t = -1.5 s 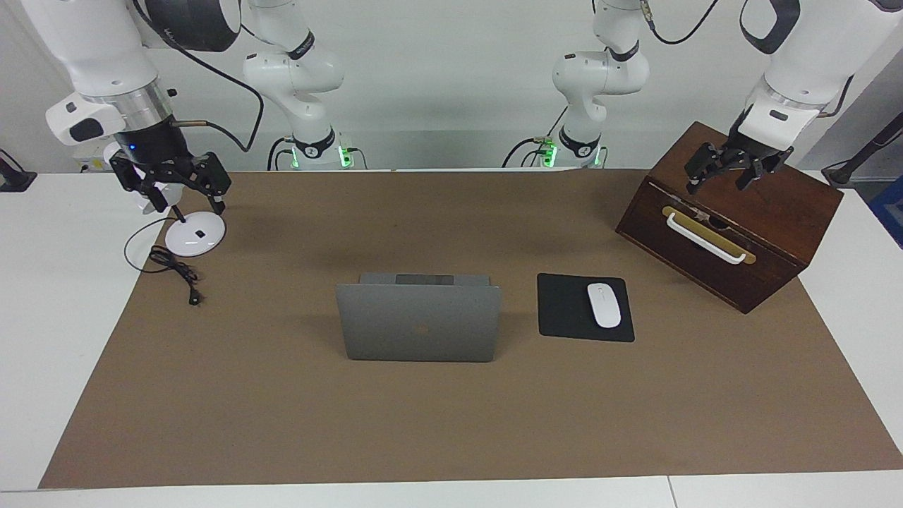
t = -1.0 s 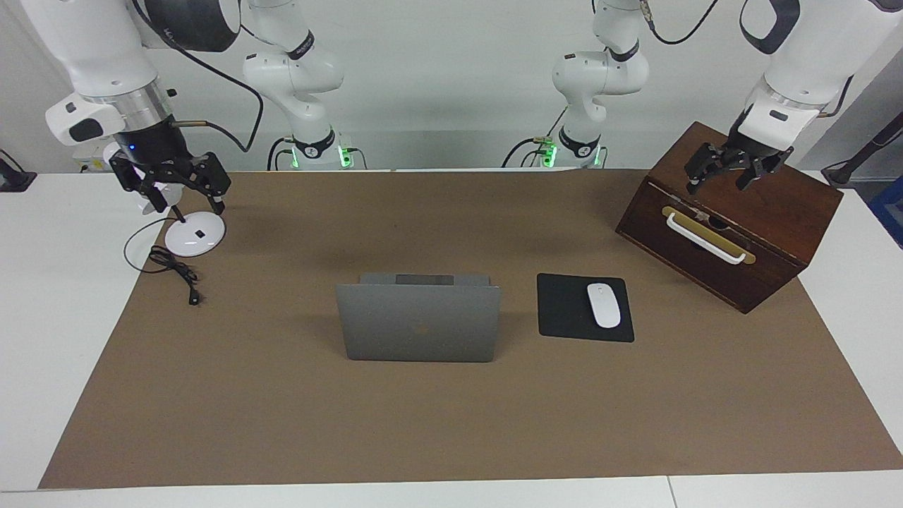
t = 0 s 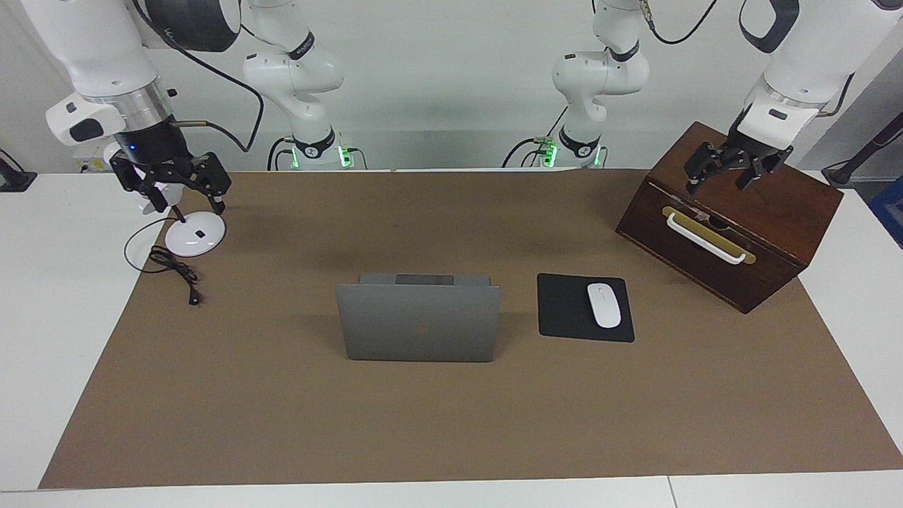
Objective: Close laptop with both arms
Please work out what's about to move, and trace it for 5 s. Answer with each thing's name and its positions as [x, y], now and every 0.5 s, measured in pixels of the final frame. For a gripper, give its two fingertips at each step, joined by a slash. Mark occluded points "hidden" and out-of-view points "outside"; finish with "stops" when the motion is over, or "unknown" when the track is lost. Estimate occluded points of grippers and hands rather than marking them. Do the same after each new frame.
robot's left gripper: [694, 189]/[740, 185] [698, 185]/[745, 181] [687, 204]/[710, 203] [665, 213]/[665, 213] [612, 228]/[612, 228] [557, 239]/[557, 239] [531, 247]/[532, 247] [507, 260]/[507, 260] [498, 270]/[498, 270] [489, 282]/[490, 282] [484, 284]/[484, 285]
robot's right gripper: [165, 209]/[219, 211] [160, 207]/[213, 210] [202, 200]/[248, 208] [330, 183]/[362, 200] [396, 195]/[418, 212] [392, 229]/[412, 248] [401, 244]/[421, 264] [402, 244]/[421, 264] [409, 247]/[425, 268] [420, 257]/[431, 280] [419, 262]/[427, 287]

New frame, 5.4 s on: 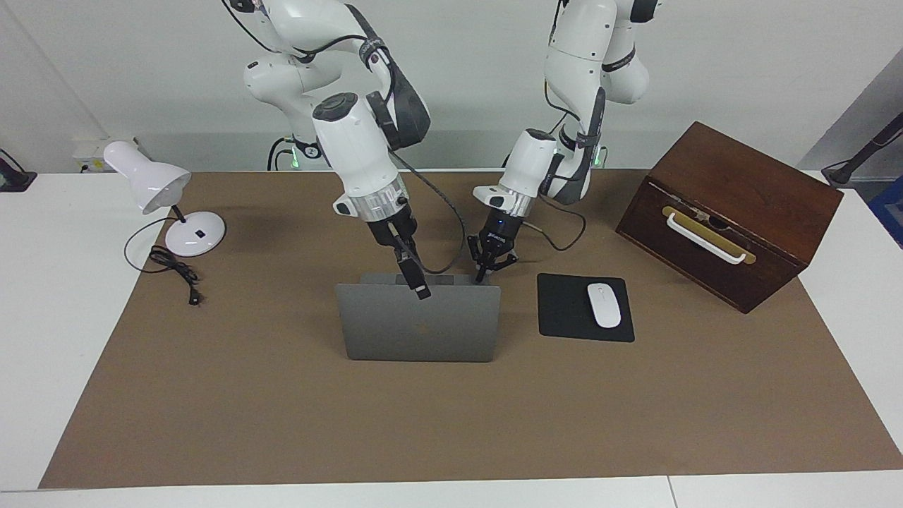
robot's right gripper: [417, 269]/[425, 295] [421, 280]/[427, 307] [429, 278]/[434, 306] [428, 276]/[433, 305] [430, 268]/[436, 297] [432, 253]/[440, 284] [430, 252]/[439, 282] [425, 255]/[435, 285] [424, 265]/[432, 294] [425, 266]/[433, 295] [429, 242]/[439, 271]

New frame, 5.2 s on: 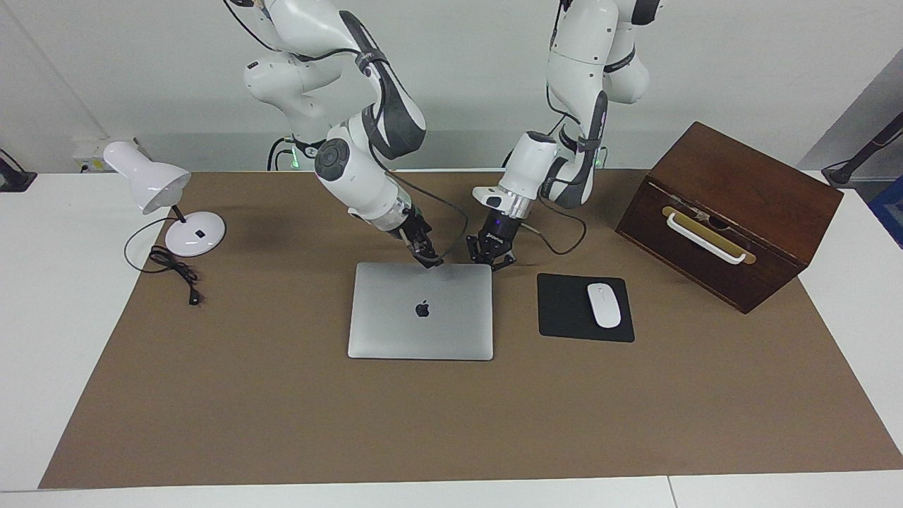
robot's left gripper: [477, 282]/[477, 282] [477, 282]/[478, 283] [479, 283]/[479, 283] [486, 283]/[487, 283] [499, 278]/[499, 279] [509, 270]/[510, 270] [510, 263]/[510, 263] [534, 261]/[535, 261] [590, 253]/[591, 253] [649, 232]/[649, 232] [711, 209]/[711, 209]
robot's right gripper: [428, 232]/[439, 262] [391, 216]/[405, 244] [302, 180]/[327, 203] [224, 158]/[267, 170] [152, 172]/[209, 176] [160, 202]/[216, 205] [187, 200]/[238, 203] [196, 191]/[245, 195] [198, 188]/[247, 192] [199, 191]/[248, 195] [203, 196]/[251, 199]

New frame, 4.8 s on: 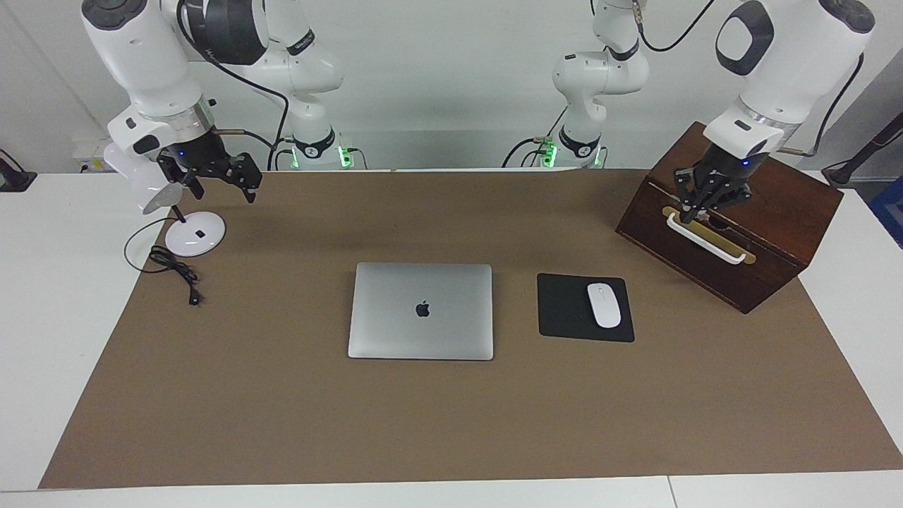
robot's left gripper: [694, 215]/[695, 215] [734, 200]/[735, 200] [735, 191]/[768, 193] [722, 188]/[771, 190] [696, 191]/[744, 191] [704, 188]/[751, 187] stops
robot's right gripper: [203, 196]/[251, 199] [203, 194]/[251, 198] [202, 195]/[250, 199] [201, 198]/[250, 201] [194, 196]/[244, 199] [174, 196]/[226, 200] [173, 196]/[225, 200] [184, 195]/[237, 198] [195, 192]/[249, 195] [194, 184]/[248, 186] [193, 202]/[247, 204]

